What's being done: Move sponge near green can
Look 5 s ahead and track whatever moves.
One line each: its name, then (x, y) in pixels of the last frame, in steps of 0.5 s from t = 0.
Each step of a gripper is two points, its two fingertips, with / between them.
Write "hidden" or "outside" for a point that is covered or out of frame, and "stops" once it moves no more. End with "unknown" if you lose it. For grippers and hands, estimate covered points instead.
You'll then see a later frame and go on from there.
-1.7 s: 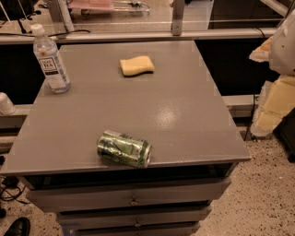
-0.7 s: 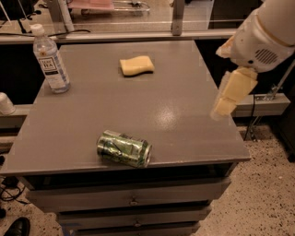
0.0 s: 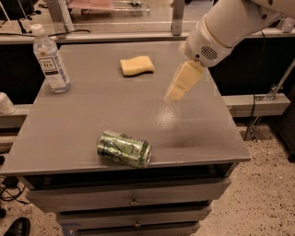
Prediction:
yellow sponge: (137, 66) (137, 66) (137, 66) (137, 66) (137, 66) (137, 66) (138, 65) (139, 66) (143, 72) (148, 79) (152, 86)
robot gripper: (170, 100)/(181, 48) (158, 96)/(172, 46) (146, 91)/(163, 44) (136, 83)/(154, 44) (136, 79)/(154, 47) (136, 77)/(154, 50) (137, 74)/(149, 56) (141, 71)/(146, 60) (145, 76)/(151, 64) (151, 83)/(157, 70) (157, 89)/(162, 75)

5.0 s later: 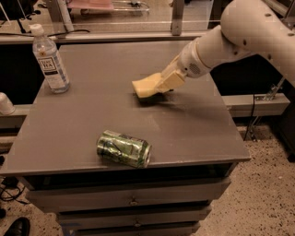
yellow sponge: (152, 86) (164, 101) (170, 110) (171, 116) (169, 120) (168, 121) (166, 123) (165, 123) (164, 120) stops
robot gripper: (157, 89)/(162, 75) (169, 105)/(174, 90) (177, 115)/(180, 99) (179, 121)/(182, 104) (178, 124)/(179, 106) (176, 125)/(178, 107) (175, 126)/(176, 109) (175, 130)/(176, 106) (180, 137)/(179, 94) (183, 142)/(182, 86) (181, 144)/(179, 89)

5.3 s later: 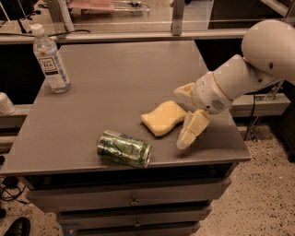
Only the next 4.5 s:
yellow sponge: (164, 118) (164, 118) (164, 118) (164, 119) (164, 122) (164, 123) stops
robot gripper: (180, 146)/(176, 92) (177, 148)/(171, 93) (175, 150)/(167, 94) (174, 152)/(165, 96) (172, 156)/(163, 99) (173, 155)/(163, 98) (173, 153)/(163, 97) (183, 139)/(182, 82) (199, 117)/(209, 61) (209, 103)/(227, 47)

